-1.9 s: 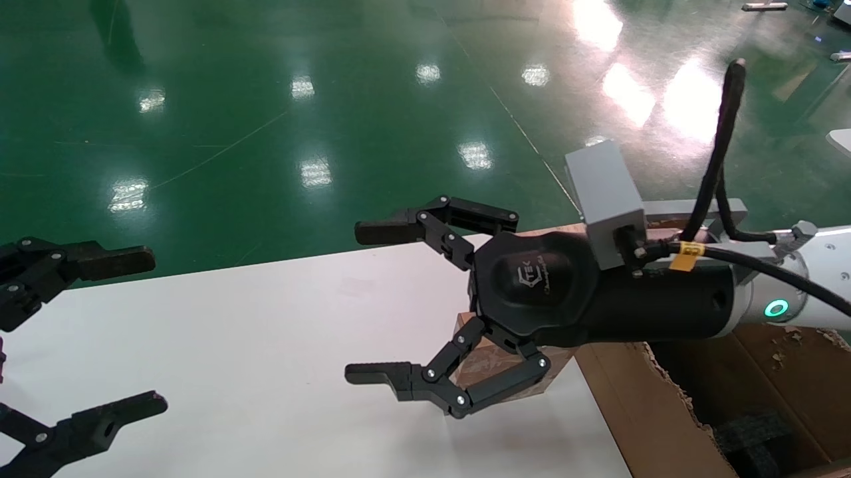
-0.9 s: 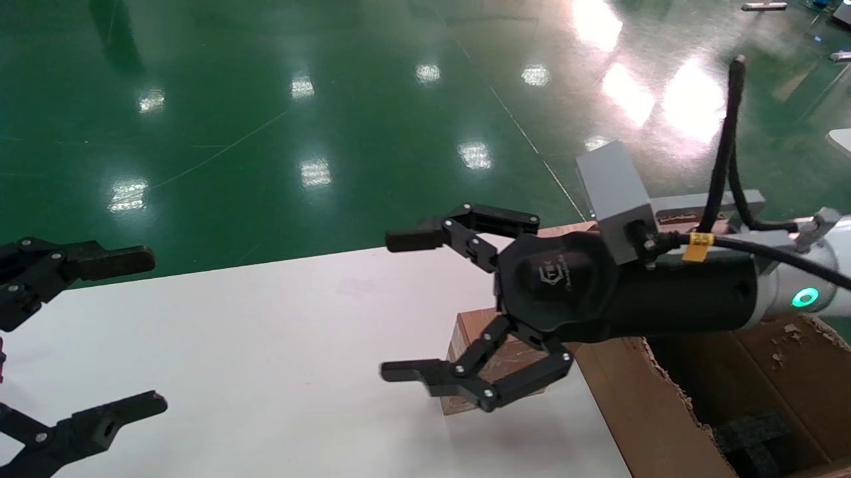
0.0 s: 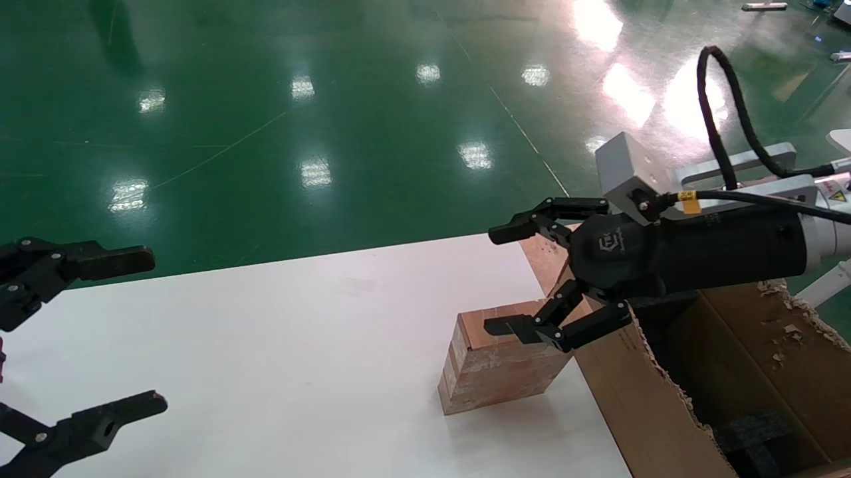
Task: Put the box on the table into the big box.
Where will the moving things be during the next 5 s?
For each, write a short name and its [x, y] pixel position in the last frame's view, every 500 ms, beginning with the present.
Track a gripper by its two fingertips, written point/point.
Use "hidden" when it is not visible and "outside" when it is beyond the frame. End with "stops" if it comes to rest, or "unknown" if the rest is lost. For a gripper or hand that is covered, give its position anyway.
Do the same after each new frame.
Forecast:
robot's right gripper: [485, 323]/[487, 251] [497, 348]/[492, 273] [527, 364]/[514, 293] [542, 397]/[523, 328] [548, 387]/[528, 322] [543, 381]/[522, 319] [541, 380]/[518, 318] [533, 370]/[510, 309] [534, 367]/[511, 306] stops

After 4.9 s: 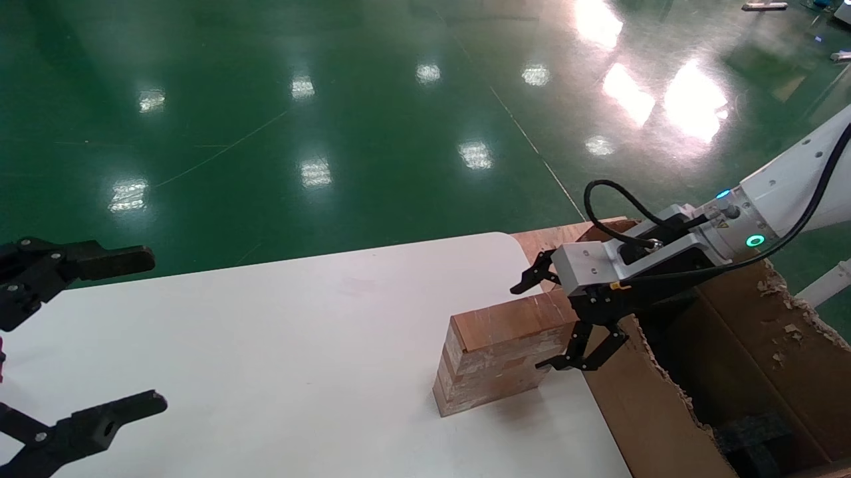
small taped cardboard box: [504, 353] [504, 353] [507, 328] [510, 302] [530, 253] [669, 156] [766, 217] [788, 283] [804, 298] [812, 303] [813, 310]
robot's left gripper: [70, 396]/[65, 268] [70, 396]/[65, 268] [70, 396]/[65, 268] [76, 388]/[71, 272] [93, 361]/[88, 287] [101, 333]/[99, 308] [102, 323]/[101, 317] stops
robot's right gripper: [535, 362]/[514, 303] [534, 362]/[514, 305] [529, 357]/[512, 311] [523, 337]/[515, 310] [546, 238]/[547, 214] [676, 140]/[689, 117] [791, 204]/[814, 189] [823, 279]/[849, 270] [849, 290]/outside outside [849, 304]/outside

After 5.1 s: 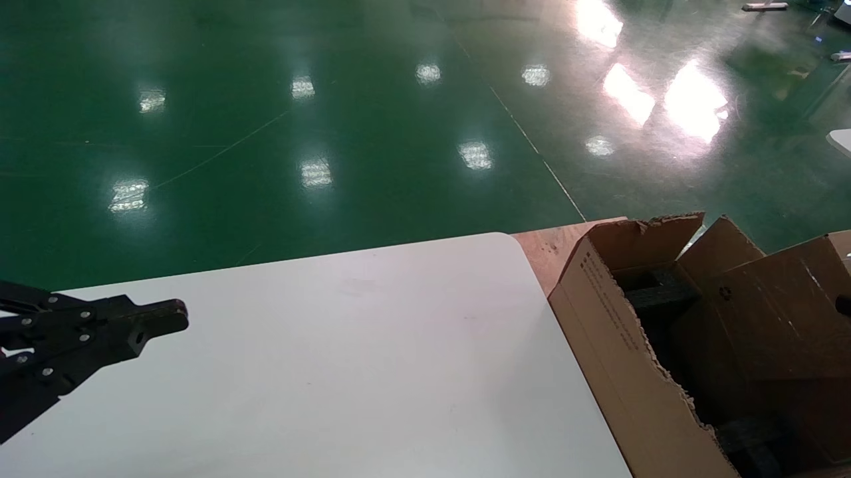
small taped cardboard box: [812, 312] [800, 320] [789, 332] [777, 338] [774, 341] [772, 346] [720, 364] [703, 377] stops
robot's left gripper: [102, 323]/[101, 317] [102, 323]/[101, 317] [102, 323]/[101, 317] [102, 323]/[101, 317] [102, 323]/[101, 317] [102, 324]/[101, 317] [100, 336]/[98, 305] [90, 367]/[85, 283] [74, 390]/[69, 271] [69, 395]/[65, 268] [69, 395]/[65, 268]
robot's right gripper: [848, 306]/outside [833, 314]/outside [821, 324]/[844, 320] [807, 328]/[830, 324] [802, 333]/[824, 329] [798, 337]/[820, 333] [798, 338]/[828, 333] [787, 330]/[832, 321] [732, 280]/[779, 259] [655, 235]/[694, 200] [656, 235]/[694, 200]

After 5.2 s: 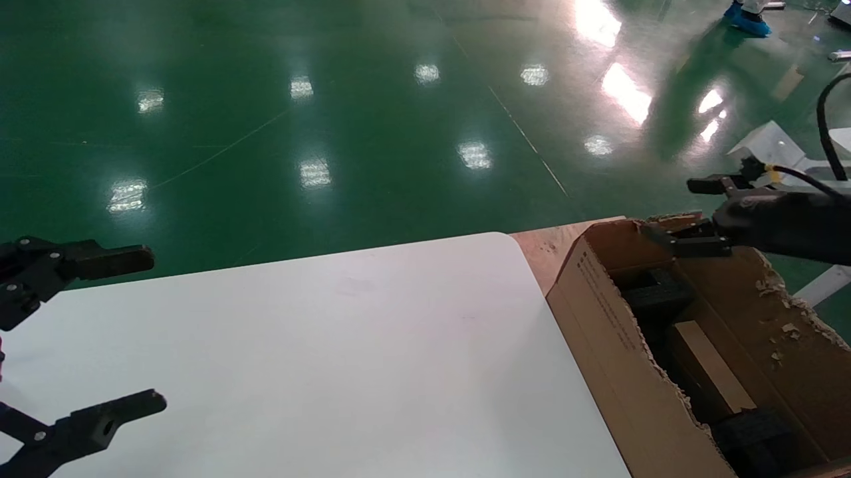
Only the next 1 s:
robot's right gripper: [639, 230]/[676, 192] [541, 226]/[567, 177] [435, 261]/[450, 197]

